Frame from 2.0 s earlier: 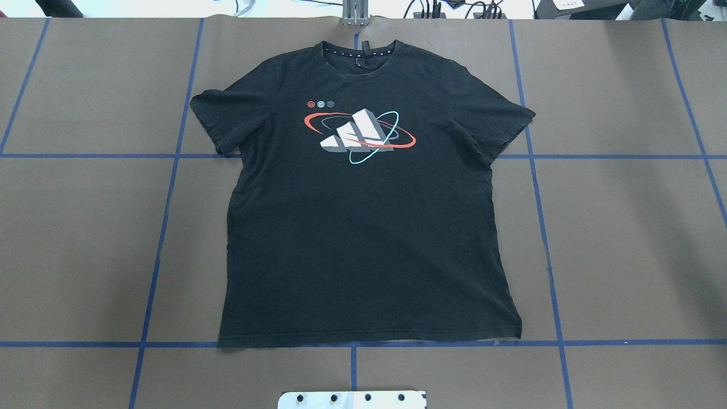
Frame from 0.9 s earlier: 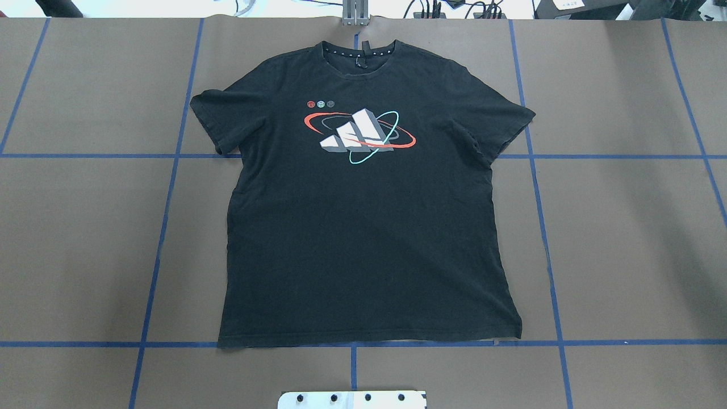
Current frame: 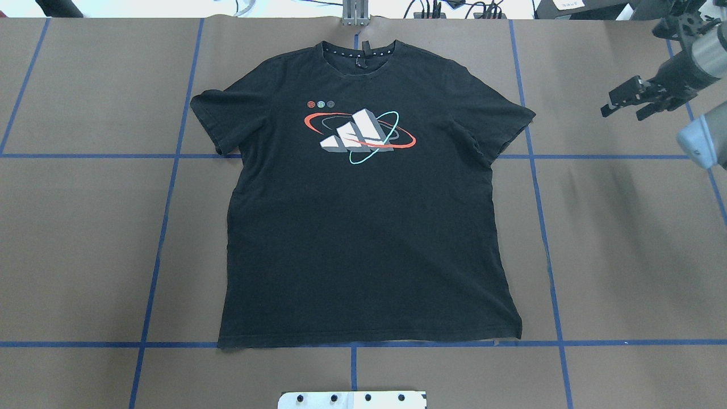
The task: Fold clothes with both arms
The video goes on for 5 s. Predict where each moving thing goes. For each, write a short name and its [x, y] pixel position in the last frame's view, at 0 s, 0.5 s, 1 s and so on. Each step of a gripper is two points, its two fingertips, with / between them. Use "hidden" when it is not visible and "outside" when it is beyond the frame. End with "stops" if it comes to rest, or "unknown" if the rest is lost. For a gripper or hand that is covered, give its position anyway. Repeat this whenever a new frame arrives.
robot's right gripper: [603, 114]/[637, 117] [545, 102]/[579, 106] [523, 107]/[555, 109] [520, 113]/[546, 114] [524, 117]/[544, 117] [532, 117]/[532, 117] [510, 108]/[511, 108] [456, 109]/[456, 109] [422, 113]/[422, 113] [418, 110]/[418, 110] [398, 102]/[424, 112]

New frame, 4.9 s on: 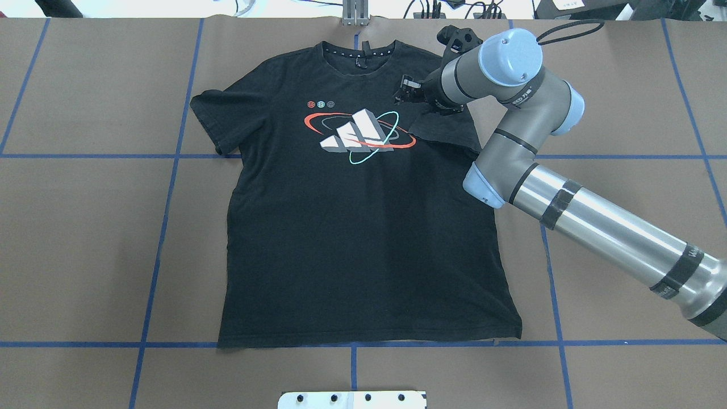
robot's left gripper: outside [40, 88]/[77, 93] [125, 101]/[157, 104] [158, 96]/[189, 98] [179, 101]/[203, 102] [187, 103]/[201, 103] [188, 101]/[200, 101] [191, 101]/[201, 101] [194, 102]/[200, 102] [217, 89]/[217, 89] [269, 92]/[269, 91]
robot's right gripper: [400, 103]/[422, 111] [410, 116]/[445, 128] [433, 130]/[467, 142] [439, 132]/[473, 144] stops

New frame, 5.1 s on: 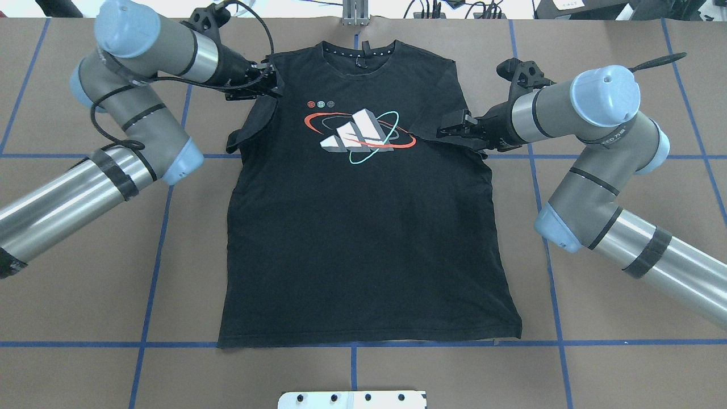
robot's left gripper: [278, 94]/[279, 93] [302, 96]/[302, 95] [305, 91]/[307, 90] [306, 90]/[321, 82] [278, 109]/[306, 93] [273, 109]/[302, 92] [274, 111]/[304, 95] [274, 115]/[304, 99] [271, 117]/[300, 102] stops
robot's right gripper: [439, 134]/[473, 146] [440, 135]/[474, 146] [441, 137]/[475, 148] [442, 138]/[475, 154] [476, 192]/[510, 213] [502, 266]/[537, 290] [500, 303]/[532, 325] [507, 319]/[537, 338] [509, 327]/[531, 341] [510, 331]/[528, 343] [519, 340]/[519, 340]

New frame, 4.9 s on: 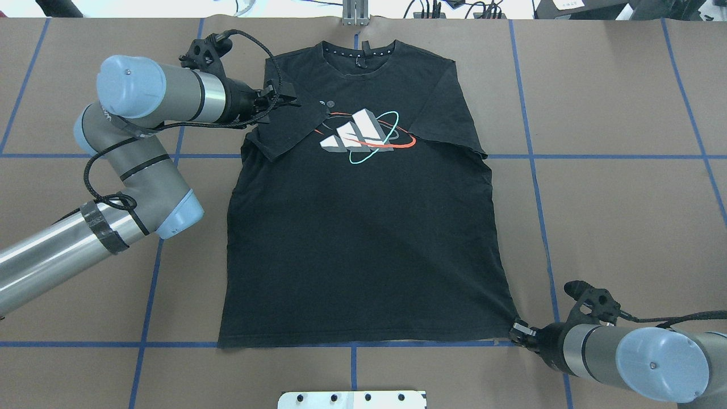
black printed t-shirt: [365, 204] [371, 212] [376, 221] [376, 222] [376, 222] [376, 222] [376, 222] [375, 222] [374, 227] [369, 241] [368, 217]
robot's left gripper: [269, 119]/[298, 104] [241, 171]/[271, 153] [217, 272]/[249, 251] [213, 337]/[246, 317] [217, 362]/[245, 345] [219, 364]/[243, 350] [224, 361]/[238, 353] [229, 358]/[229, 358] [220, 378]/[220, 378] [214, 385]/[214, 384] [226, 291]/[227, 291]
robot's right gripper: [518, 339]/[519, 339] [533, 354]/[534, 354] [536, 374]/[536, 374] [534, 375]/[534, 376] [534, 374]/[534, 374] [534, 373]/[534, 373] [534, 370]/[534, 370] [533, 367]/[533, 367] [537, 370]/[538, 370] [548, 360]/[548, 360] [537, 286]/[538, 286]

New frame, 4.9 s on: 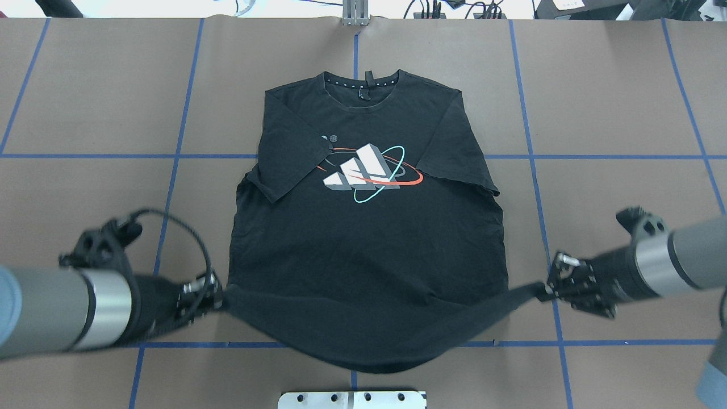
black printed t-shirt: [368, 222] [365, 184] [366, 166] [365, 163] [365, 159] stops
robot's left gripper: [226, 306]/[226, 306] [212, 198]/[212, 198] [208, 149]/[208, 149] [220, 116]/[220, 116] [231, 107]/[232, 106] [231, 108]/[231, 108] [230, 106]/[232, 104] [223, 100]/[231, 93] stops
robot's right gripper: [540, 298]/[541, 298] [529, 204]/[530, 204] [534, 153]/[534, 153] [523, 118]/[523, 118] [507, 108]/[507, 108] [500, 109]/[500, 109] [492, 102]/[492, 102] [471, 92]/[483, 101] [468, 143]/[492, 163] [472, 187]/[495, 207] [479, 199]/[502, 219]

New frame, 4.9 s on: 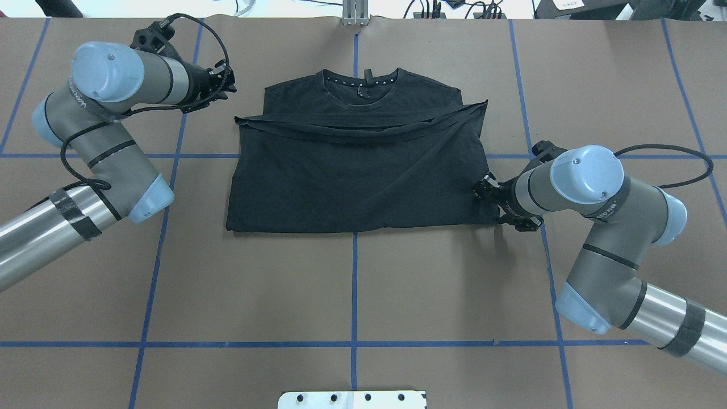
black printed t-shirt: [363, 157] [363, 157] [363, 157] [363, 158] [376, 175] [399, 218] [419, 264] [420, 267] stops
robot's left gripper: [225, 95]/[233, 88] [225, 95]/[233, 88] [225, 95]/[233, 88] [225, 95]/[233, 88] [229, 91]/[237, 84] [236, 90]/[244, 83] [236, 103]/[243, 95] [237, 151]/[246, 142] [236, 216]/[249, 203] [244, 236]/[260, 220] [248, 242]/[264, 227]
robot's right gripper: [478, 199]/[501, 219] [482, 204]/[504, 223] [489, 214]/[492, 216] [497, 218]/[497, 219] [512, 257]/[512, 257] [504, 358]/[505, 359] outside [478, 352]/[515, 378] [466, 221]/[503, 254] [473, 182]/[509, 211] [474, 181]/[509, 210]

